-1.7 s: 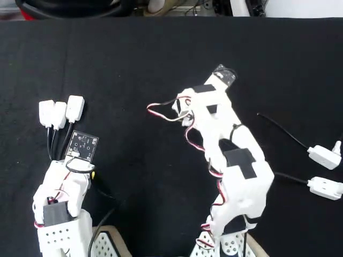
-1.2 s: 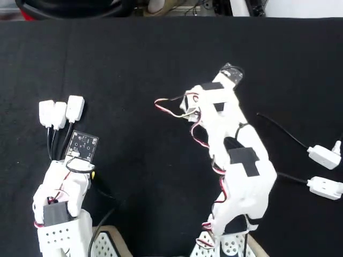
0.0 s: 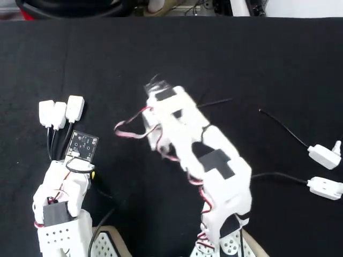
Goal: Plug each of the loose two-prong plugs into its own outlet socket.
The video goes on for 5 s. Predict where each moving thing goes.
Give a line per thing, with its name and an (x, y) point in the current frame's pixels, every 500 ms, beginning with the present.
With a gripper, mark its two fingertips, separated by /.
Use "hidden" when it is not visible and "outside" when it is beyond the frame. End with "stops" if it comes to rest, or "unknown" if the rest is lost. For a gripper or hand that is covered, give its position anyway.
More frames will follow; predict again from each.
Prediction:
white two-prong plug: (169, 121) (159, 122) (156, 122) (156, 122) (155, 122) (152, 121) (150, 121) (148, 121) stops
right gripper: (167, 123)/(174, 118) (161, 133)/(170, 124) (162, 136)/(171, 128) (165, 137)/(173, 131) (168, 137)/(175, 132) (169, 133)/(175, 128) (167, 130)/(173, 126) (159, 129)/(166, 125) (152, 127)/(160, 124) (153, 139)/(161, 133) (151, 145)/(160, 137)

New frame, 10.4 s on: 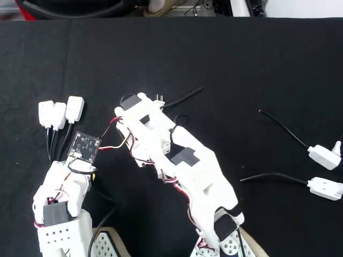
white two-prong plug: hidden hidden hidden (145, 123) (142, 125) (139, 132) (138, 140) (137, 147) (146, 142) hidden hidden
left gripper: (92, 171)/(85, 169) (92, 171)/(85, 169) (92, 171)/(85, 169) (96, 163)/(87, 162) (119, 156)/(108, 153) (132, 152)/(120, 149) (130, 151)/(117, 148) (128, 149)/(115, 147) (121, 152)/(107, 149) (93, 150)/(79, 148) (79, 140)/(60, 138)
right gripper: (154, 145)/(160, 140) (153, 145)/(159, 140) (151, 142)/(157, 137) (143, 131)/(151, 127) (135, 129)/(146, 125) (131, 135)/(143, 131) (130, 142)/(141, 137) (129, 149)/(139, 144) (140, 145)/(150, 140) (161, 137)/(169, 132) (173, 135)/(180, 131)

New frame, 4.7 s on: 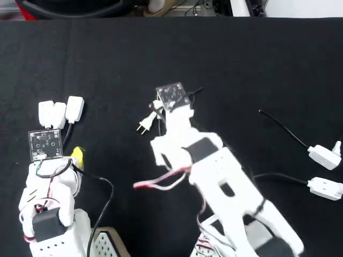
white outlet socket: (74, 109) (74, 109) (74, 109) (74, 109) (73, 107) (83, 110) (102, 135) (117, 158) (117, 158) (117, 159) (115, 161)
left gripper: (78, 147)/(63, 147) (79, 135)/(58, 132) (80, 106)/(61, 109) (79, 99)/(63, 104) (81, 101)/(65, 103) (92, 106)/(76, 107) (107, 140)/(93, 135) (119, 173)/(106, 161) (104, 177)/(88, 164) (54, 174)/(42, 175) (54, 174)/(43, 175)
right gripper: (169, 134)/(177, 130) (175, 136)/(182, 132) (175, 136)/(182, 132) (175, 136)/(182, 132) (177, 135)/(184, 131) (177, 135)/(184, 131) (186, 132)/(194, 129) (194, 130)/(202, 128) (181, 133)/(188, 129) (146, 137)/(152, 131) (133, 139)/(139, 133)

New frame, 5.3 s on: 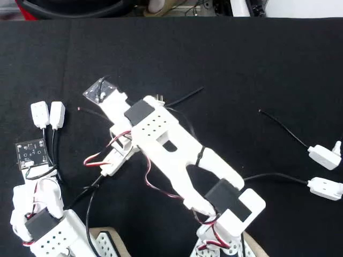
white two-prong plug: hidden hidden hidden hidden hidden hidden (166, 147) (173, 148) hidden hidden hidden
white outlet socket: (114, 162) (114, 162) (113, 162) (116, 163) (126, 164) (141, 165) (163, 164) (167, 162) stops
right gripper: (125, 140)/(131, 134) (121, 143)/(126, 137) (116, 150)/(121, 143) (119, 151)/(124, 144) (130, 151)/(134, 144) (156, 147)/(161, 140) (231, 136)/(235, 127) (262, 144)/(268, 133) (208, 149)/(219, 139) (164, 154)/(179, 144) (161, 157)/(175, 147)

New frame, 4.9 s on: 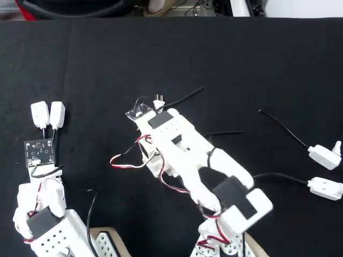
white outlet socket: (167, 162) (163, 166) (174, 155) (271, 131) hidden hidden (290, 143) stops
right gripper: (161, 157)/(176, 147) (163, 155)/(171, 148) (175, 145)/(183, 138) (274, 121)/(284, 121) (311, 125)/(318, 128) (304, 131)/(312, 134) (303, 111)/(316, 116) (240, 93)/(254, 94) (156, 104)/(169, 101) (151, 111)/(164, 107) (146, 115)/(159, 112)

